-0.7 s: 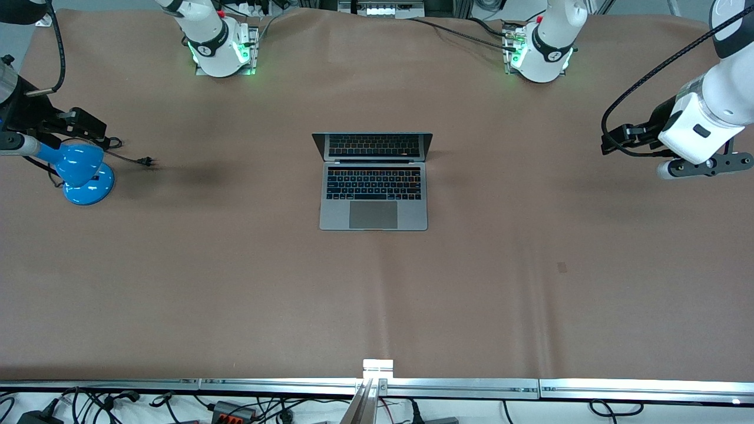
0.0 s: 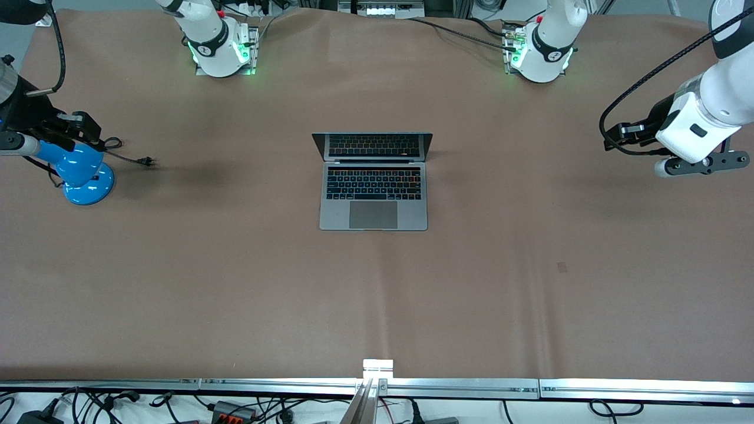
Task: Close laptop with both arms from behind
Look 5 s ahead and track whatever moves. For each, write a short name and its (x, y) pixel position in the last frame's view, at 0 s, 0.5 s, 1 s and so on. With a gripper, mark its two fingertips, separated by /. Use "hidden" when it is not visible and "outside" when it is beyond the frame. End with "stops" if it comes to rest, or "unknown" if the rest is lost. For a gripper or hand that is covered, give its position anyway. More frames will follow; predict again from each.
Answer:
robot's left gripper: (606, 146)/(640, 143) (618, 141)/(619, 141) (596, 128)/(597, 127) (472, 113)/(472, 113) (427, 112)/(427, 112) (419, 128)/(420, 128) (418, 139)/(419, 139) (418, 168)/(419, 168) (418, 187)/(418, 187) (416, 196)/(417, 196) (423, 204)/(423, 204)
robot's right gripper: (73, 148)/(102, 148) (91, 149)/(92, 149) (132, 135)/(132, 135) (210, 127)/(211, 127) (291, 107)/(291, 107) (328, 116)/(329, 116) (344, 137)/(344, 137) (347, 161)/(347, 161) (350, 191)/(351, 191) (345, 207)/(346, 207) (336, 220)/(336, 220)

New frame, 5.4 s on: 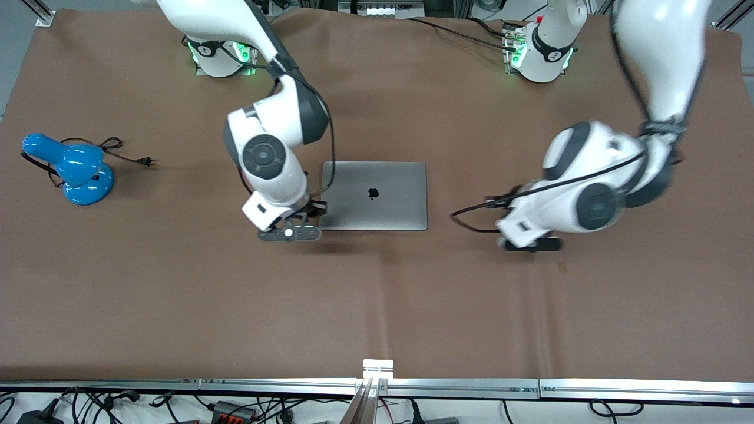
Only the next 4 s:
robot's left gripper: (496, 201)/(496, 201) (638, 180)/(664, 180) (635, 156)/(681, 157) (631, 162)/(676, 162) stops
robot's right gripper: (305, 219)/(305, 219) (228, 209)/(230, 209) (172, 208)/(199, 209) (85, 214)/(129, 218) (50, 207)/(94, 208) (53, 183)/(98, 185) (63, 165)/(106, 166) (64, 163)/(107, 164) unknown

